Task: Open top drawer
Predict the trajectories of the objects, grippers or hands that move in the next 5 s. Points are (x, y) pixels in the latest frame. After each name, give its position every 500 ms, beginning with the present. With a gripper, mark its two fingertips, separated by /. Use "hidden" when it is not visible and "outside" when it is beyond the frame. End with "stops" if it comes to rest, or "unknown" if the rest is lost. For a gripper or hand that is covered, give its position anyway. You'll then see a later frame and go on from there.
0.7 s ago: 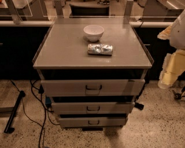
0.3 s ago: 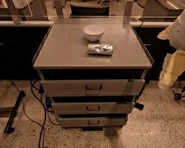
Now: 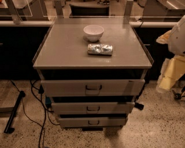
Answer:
robot gripper: (157, 41)/(160, 91) (151, 53)/(155, 100) (147, 61)/(149, 106) (142, 68)/(144, 111) (136, 74)/(138, 113) (133, 75)/(132, 113) (129, 76)/(126, 113) (125, 76)/(122, 112) (124, 75)/(120, 109) (124, 73)/(119, 106) (122, 73)/(118, 104)

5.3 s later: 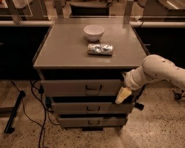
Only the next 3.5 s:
grey top drawer: (93, 85) (93, 85) (93, 85) (93, 86) (93, 89) (93, 92) (93, 94) (93, 98)
robot gripper: (121, 73)/(117, 103) (120, 74)/(116, 103) (119, 75)/(116, 104) (120, 77)/(118, 106) (120, 80)/(121, 110) (122, 85)/(124, 117) (122, 88)/(125, 120) (123, 94)/(132, 125)

